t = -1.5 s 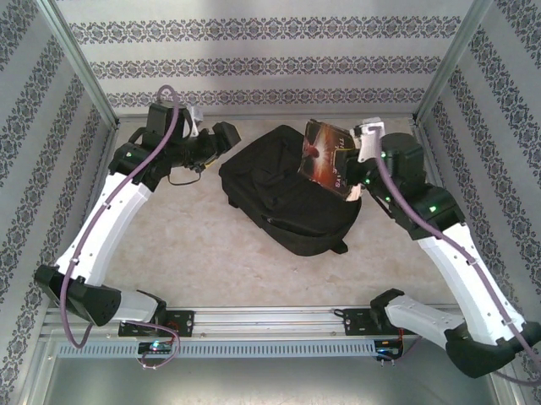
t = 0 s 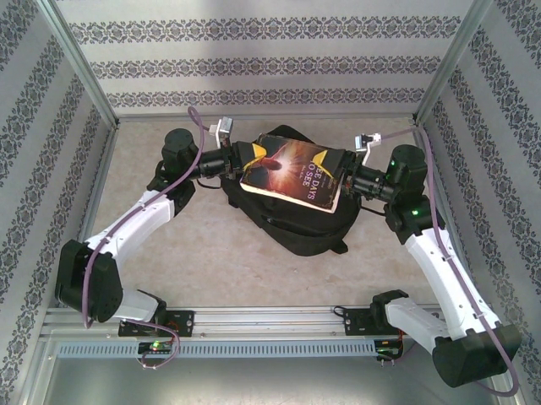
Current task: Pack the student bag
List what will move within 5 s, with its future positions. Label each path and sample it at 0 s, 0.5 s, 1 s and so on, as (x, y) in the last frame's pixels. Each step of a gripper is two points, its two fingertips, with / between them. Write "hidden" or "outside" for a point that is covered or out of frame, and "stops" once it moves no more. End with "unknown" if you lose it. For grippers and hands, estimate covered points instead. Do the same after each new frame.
"Three Days to See" paperback book: (293, 173) (293, 175) (292, 178) (293, 180) (299, 181) (305, 183) (312, 184) (319, 185) (399, 190) (407, 194) (405, 194)
robot's left gripper: (264, 153)/(264, 152) (264, 159)/(266, 156) (271, 170)/(274, 168) (268, 171)/(275, 167) (275, 169)/(280, 165) (280, 162)/(281, 161) (278, 161)/(278, 160) (275, 167)/(284, 160) (315, 204)/(334, 213) (326, 221)/(341, 233) (327, 223)/(340, 237)
robot's right gripper: (314, 159)/(317, 170) (316, 178)/(321, 189) (316, 183)/(318, 187) (325, 182)/(325, 184) (328, 185)/(329, 187) (329, 178)/(333, 189) (328, 182)/(330, 189) (340, 186)/(341, 188) (412, 194)/(416, 196) stops

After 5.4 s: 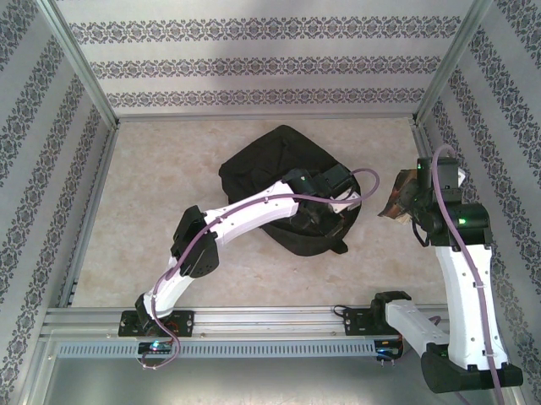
black backpack: (292, 191) (293, 191) (292, 190) (291, 189) (289, 188) (285, 184) stops
"Three Days to See" paperback book: (402, 196) (403, 192) (383, 192) (350, 195) (317, 192) (293, 187) (288, 190) (289, 194) hidden hidden hidden
robot's left gripper: (331, 226)/(333, 228) (321, 198)/(322, 198) (281, 155)/(282, 155) (282, 145)/(282, 145) (287, 145)/(287, 145) (289, 145)/(289, 145) (278, 149)/(278, 149) (283, 154)/(283, 154) (275, 152)/(276, 152) (269, 149)/(269, 149) (269, 151)/(270, 151)
robot's right gripper: (414, 195)/(417, 198) (417, 193)/(420, 196) (381, 188)/(383, 191) (354, 196)/(355, 199) (334, 194)/(335, 196) (288, 176)/(299, 190) (313, 174)/(329, 186) (314, 198)/(325, 201) (277, 207)/(287, 206) (262, 215)/(272, 213) (266, 214)/(266, 213)

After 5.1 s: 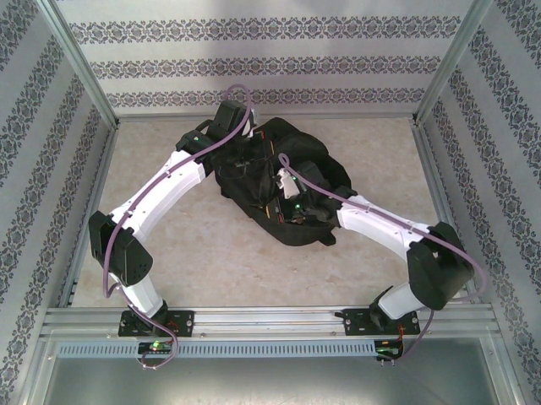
robot's left gripper: (269, 151)/(270, 151) (262, 156)/(280, 151) (228, 192)/(242, 180) (242, 195)/(252, 183) (245, 194)/(248, 192) (244, 193)/(245, 193) (237, 185)/(244, 179) (232, 211)/(244, 198) (257, 205)/(265, 195) (260, 200)/(261, 199) (251, 198)/(252, 197)
robot's right gripper: (269, 212)/(269, 212) (277, 212)/(277, 212) (285, 216)/(285, 216) (288, 217)/(289, 217) (293, 220)/(294, 220) (310, 224)/(310, 224) (308, 232)/(309, 231) (288, 224)/(288, 224) (290, 224)/(290, 224) (298, 228)/(299, 228) (314, 230)/(314, 230)

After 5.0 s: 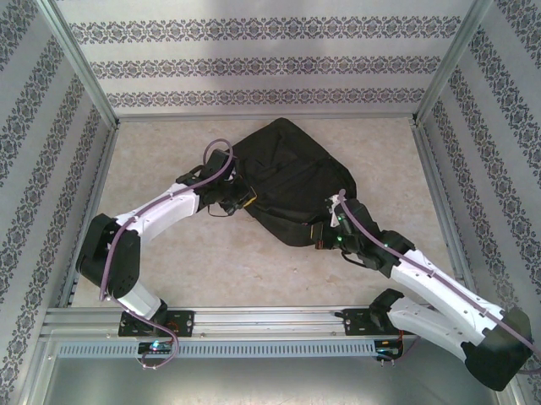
black backpack: (290, 181) (279, 182) (275, 182) (274, 181) (274, 181) (274, 181) (274, 181) (272, 181) (265, 181) stops
robot's left gripper: (252, 198)/(252, 197) (234, 186)/(236, 185) (218, 191)/(229, 183) (228, 204)/(238, 196) (234, 211)/(244, 204) (239, 207)/(239, 207) (238, 206)/(238, 206) (235, 199)/(235, 199) (206, 193)/(215, 188) (223, 210)/(232, 201) (231, 209)/(231, 209)
robot's right gripper: (314, 230)/(314, 230) (285, 231)/(285, 231) (271, 222)/(272, 222) (274, 222)/(274, 222) (274, 223)/(274, 223) (278, 225)/(278, 225) (291, 234)/(292, 234) (289, 235)/(289, 235) (249, 218)/(249, 218) (249, 222)/(249, 222) (250, 223)/(250, 223)

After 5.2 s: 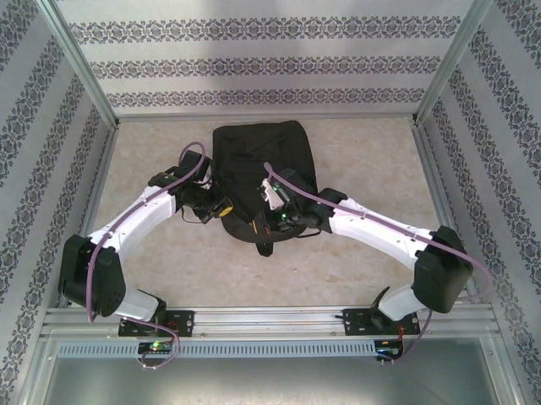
black backpack: (265, 181) (265, 181) (259, 180) (254, 178) (254, 178) (254, 178) (253, 176) stops
robot's left gripper: (229, 209)/(229, 209) (227, 210)/(227, 210) (209, 192)/(209, 192) (203, 208)/(211, 201) (214, 210)/(217, 207) (212, 210)/(212, 210) (210, 207)/(210, 207) (192, 193)/(199, 188) (209, 213)/(219, 202) (212, 216)/(216, 212) (215, 214)/(215, 214)
robot's right gripper: (256, 228)/(257, 228) (273, 229)/(274, 229) (240, 218)/(241, 218) (228, 211)/(228, 211) (228, 213)/(228, 213) (242, 227)/(242, 227) (253, 224)/(253, 224) (229, 207)/(229, 207) (228, 210)/(229, 210) (231, 214)/(232, 214) (240, 218)/(240, 218)

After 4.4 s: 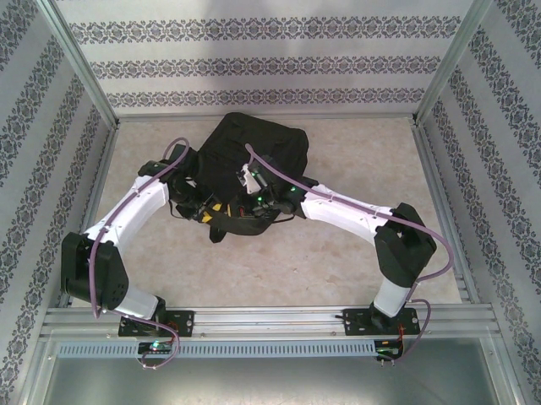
black backpack: (250, 174) (250, 174) (250, 174) (248, 171) (243, 173) (243, 173) (243, 173) (242, 173) (242, 173) (249, 173) (272, 179)
robot's left gripper: (211, 216)/(217, 210) (215, 214)/(215, 214) (214, 213)/(214, 213) (204, 202)/(205, 202) (188, 212)/(199, 202) (205, 223)/(215, 210) (211, 219)/(213, 217) (212, 218)/(212, 218) (212, 218)/(212, 218) (225, 219)/(225, 218) (275, 227)/(283, 224)
robot's right gripper: (231, 212)/(231, 212) (237, 217)/(238, 217) (253, 216)/(254, 216) (250, 210)/(250, 210) (223, 209)/(224, 209) (223, 208)/(223, 208) (226, 209)/(226, 209) (247, 206)/(247, 206) (266, 197)/(266, 197) (287, 185)/(288, 185) (325, 187)/(325, 188)

